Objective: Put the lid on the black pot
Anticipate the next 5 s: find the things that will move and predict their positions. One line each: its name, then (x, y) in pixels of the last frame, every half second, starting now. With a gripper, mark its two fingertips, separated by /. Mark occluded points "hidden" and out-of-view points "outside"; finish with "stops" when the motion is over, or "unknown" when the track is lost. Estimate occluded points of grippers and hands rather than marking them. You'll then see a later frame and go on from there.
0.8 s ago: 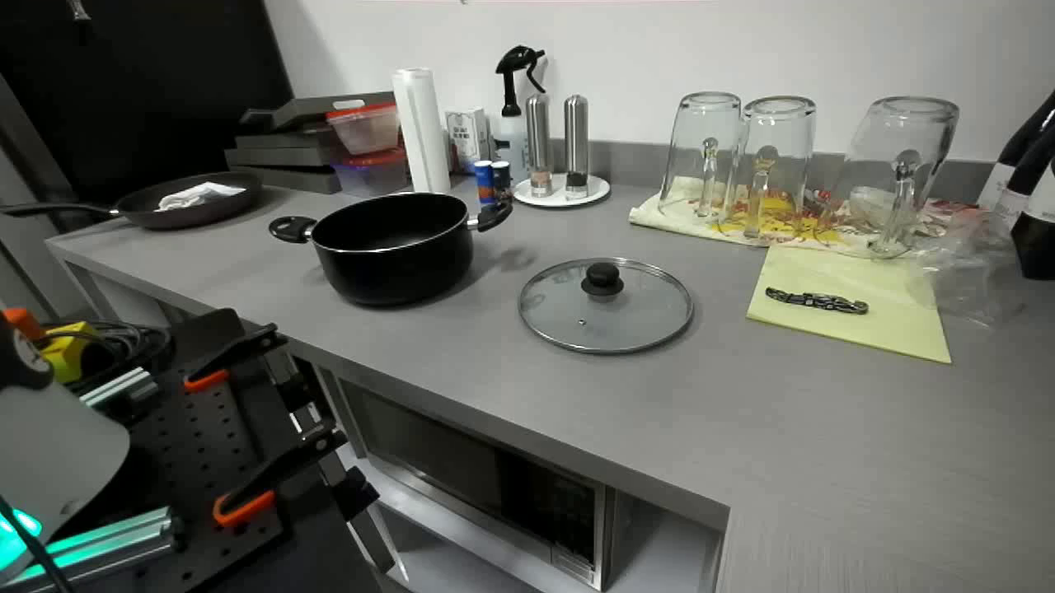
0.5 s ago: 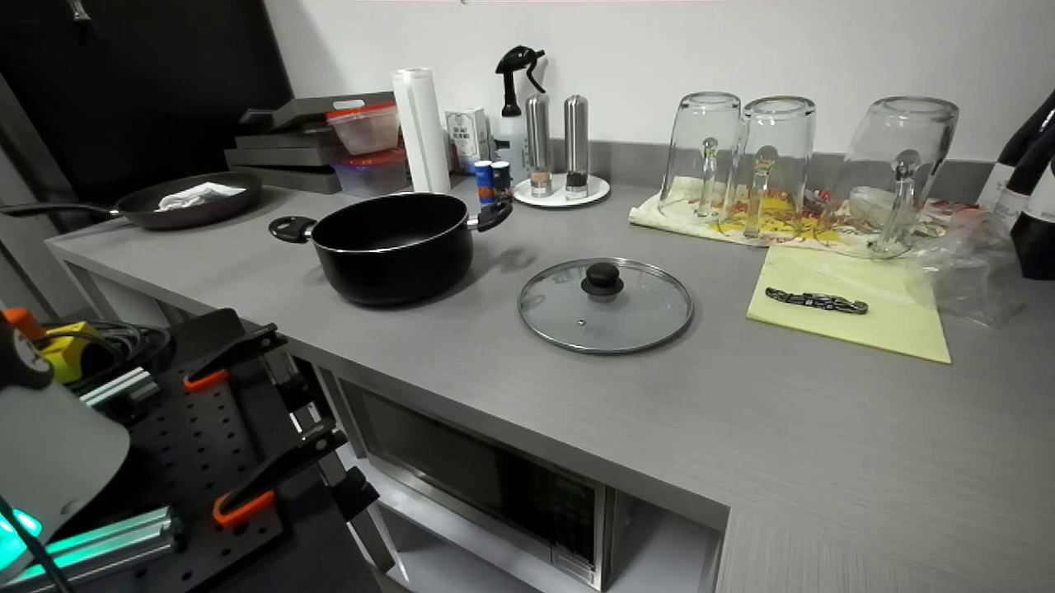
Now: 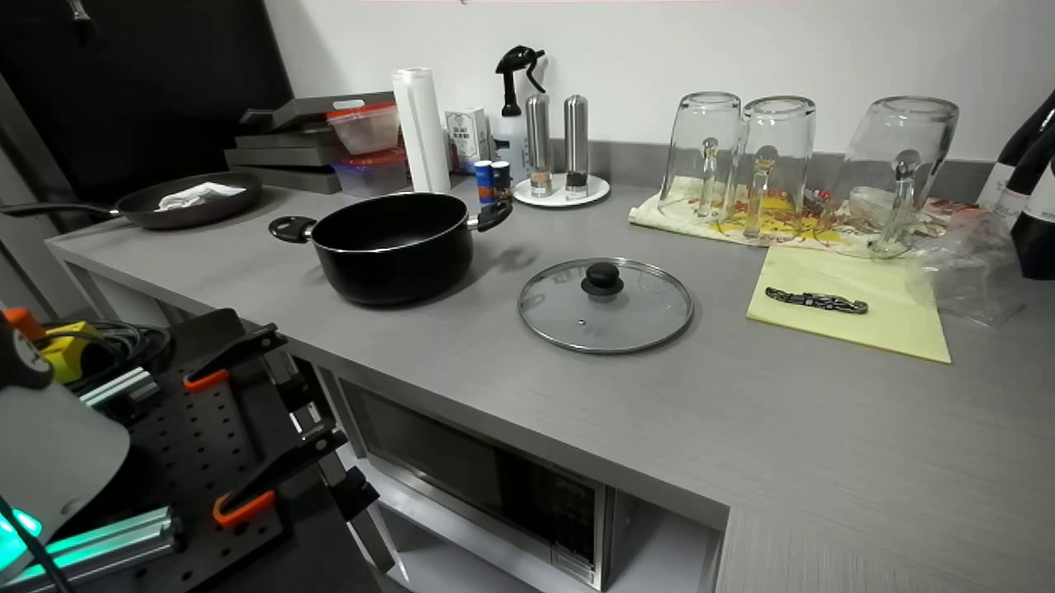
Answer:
glass lid with black knob: (605, 303) (605, 303) (605, 303) (605, 303) (605, 303) (605, 303) (605, 303) (605, 303) (607, 304) (615, 298) (627, 265)
gripper: outside (508, 40)/(460, 23) (563, 119)/(512, 109) (611, 175)/(559, 163) (634, 218)/(583, 205) (633, 245)/(584, 230) (624, 266)/(577, 249) (624, 281)/(578, 263) (621, 288)/(586, 274) (619, 286)/(594, 276) (643, 248)/(615, 241)

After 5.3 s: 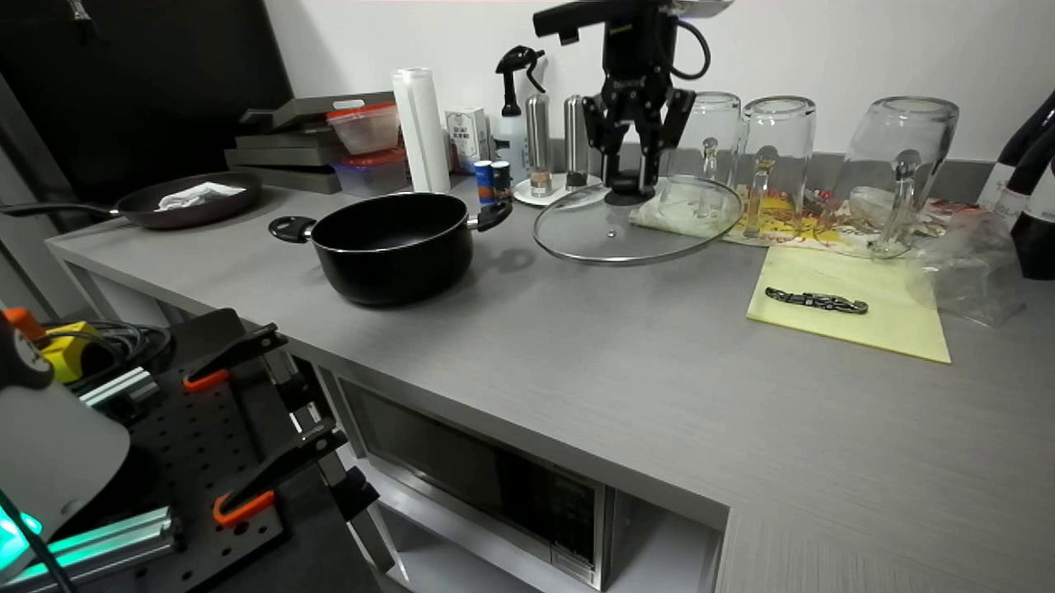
glass lid with black knob: (638, 217) (570, 156) (518, 163) (468, 174) (421, 186) (405, 195) (397, 204) (395, 209) (392, 216) stops
gripper: (645, 191)/(614, 188) (578, 121)/(546, 127) (505, 123)/(476, 130) (461, 145)/(432, 151) (432, 156)/(403, 162) (416, 167)/(388, 173) (408, 179)/(379, 184) (407, 183)/(379, 187) (406, 191)/(378, 195) stops

